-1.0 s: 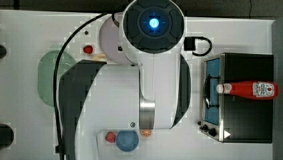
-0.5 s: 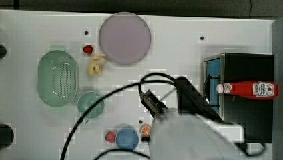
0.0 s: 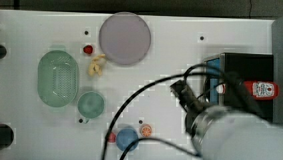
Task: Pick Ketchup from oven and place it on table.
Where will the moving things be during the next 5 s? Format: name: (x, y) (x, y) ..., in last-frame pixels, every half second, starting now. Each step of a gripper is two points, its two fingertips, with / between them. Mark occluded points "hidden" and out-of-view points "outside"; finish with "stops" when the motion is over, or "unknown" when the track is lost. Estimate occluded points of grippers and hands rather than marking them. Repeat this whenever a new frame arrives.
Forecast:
red ketchup bottle: (249, 90) (249, 90) (249, 90) (249, 90) (249, 91) (248, 90) (248, 91) (256, 88) (247, 79) hidden (132, 78)
gripper: (200, 123)/(181, 92) (234, 113)/(226, 85) (256, 107)/(251, 81) (257, 101)/(256, 77) (260, 105)/(261, 83) (261, 101)/(263, 83) (263, 99)/(264, 83) (272, 100)/(271, 82) (257, 87)/(252, 65) (193, 73)/(182, 53) (138, 72)/(125, 59)

